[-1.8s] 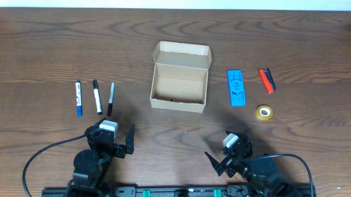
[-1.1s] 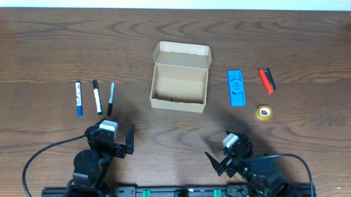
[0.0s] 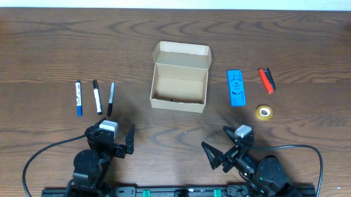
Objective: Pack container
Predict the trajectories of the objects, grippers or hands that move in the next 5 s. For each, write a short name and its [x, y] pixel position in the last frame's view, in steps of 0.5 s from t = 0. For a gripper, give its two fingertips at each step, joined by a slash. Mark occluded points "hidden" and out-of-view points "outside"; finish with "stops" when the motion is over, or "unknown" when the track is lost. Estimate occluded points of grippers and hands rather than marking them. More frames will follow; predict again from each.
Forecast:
robot's right gripper: [203, 144]/[223, 129] [205, 137]/[223, 126] [208, 117]/[231, 112] [202, 91]/[228, 90] [195, 87]/[221, 83] [199, 94]/[225, 95] [207, 97]/[233, 99] [208, 98]/[234, 98] [209, 99]/[235, 98] [226, 76]/[256, 76] [230, 80]/[258, 78]

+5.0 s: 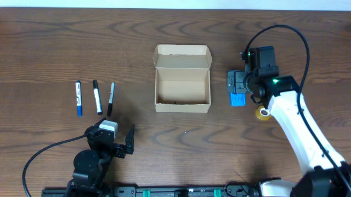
blue whiteboard eraser: [236, 88] [236, 88] [236, 88] [237, 85] [239, 80] [241, 76] [217, 57] [188, 69] [176, 87] [177, 92] [179, 90]
robot's right gripper: [230, 80]/[258, 78] [225, 87]/[249, 85] [228, 89]/[251, 89] [228, 90]/[249, 90] [232, 92]/[245, 92] [235, 86]/[247, 86] [227, 53]/[241, 51] [177, 78]/[188, 68] [176, 98]/[182, 87] [180, 98]/[184, 87] [183, 97]/[187, 84]

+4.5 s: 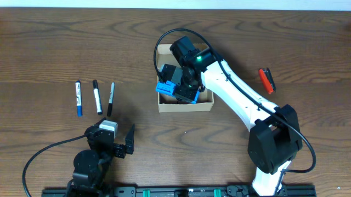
blue whiteboard eraser: [177, 92] [180, 90] [183, 89] [186, 89] [184, 91] [184, 95] [184, 99] stops
robot's right gripper: [180, 98]/[185, 87] [183, 97]/[187, 84] [188, 97]/[190, 83] [189, 96]/[190, 83] [188, 98]/[188, 86] [188, 102]/[188, 88] [187, 102]/[188, 85] [180, 79]/[186, 61] [209, 56]/[231, 44] [252, 36]/[281, 34] [259, 57]/[284, 57]

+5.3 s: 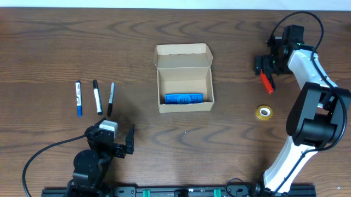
red and black stapler: [267, 80] [267, 80] [267, 80] [267, 81] [266, 77] [261, 65] [228, 51] [193, 58] [179, 73] [176, 80] [176, 84]
robot's right gripper: [256, 68]/[280, 68] [256, 75]/[278, 75] [258, 75]/[277, 75] [260, 76]/[272, 76] [264, 76]/[269, 76] [261, 67]/[266, 67] [228, 38]/[233, 35] [184, 59]/[186, 54] [169, 78]/[169, 72] [170, 84]/[170, 79] [170, 87]/[170, 82]

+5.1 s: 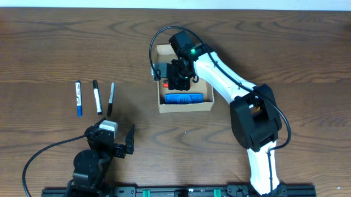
robot's right gripper: [170, 87]/[170, 82] [170, 89]/[170, 80] [170, 91]/[170, 78] [171, 87]/[173, 74] [207, 65]/[216, 52] [222, 65]/[233, 55] [234, 90]/[252, 82] [246, 104]/[265, 105] [246, 108]/[264, 111] [250, 110]/[268, 114] [250, 109]/[267, 113]

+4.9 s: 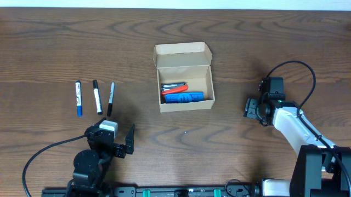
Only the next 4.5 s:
yellow tape roll: hidden hidden hidden hidden [218, 47] hidden hidden hidden hidden [201, 95]
robot's right gripper: [249, 109]/[267, 114] [257, 109]/[266, 112] [256, 112]/[262, 114] [257, 89]/[263, 91] [225, 50]/[231, 49] [191, 66]/[196, 64] [192, 84]/[196, 83] [194, 90]/[198, 88] [193, 94]/[202, 91] [190, 92]/[203, 87]

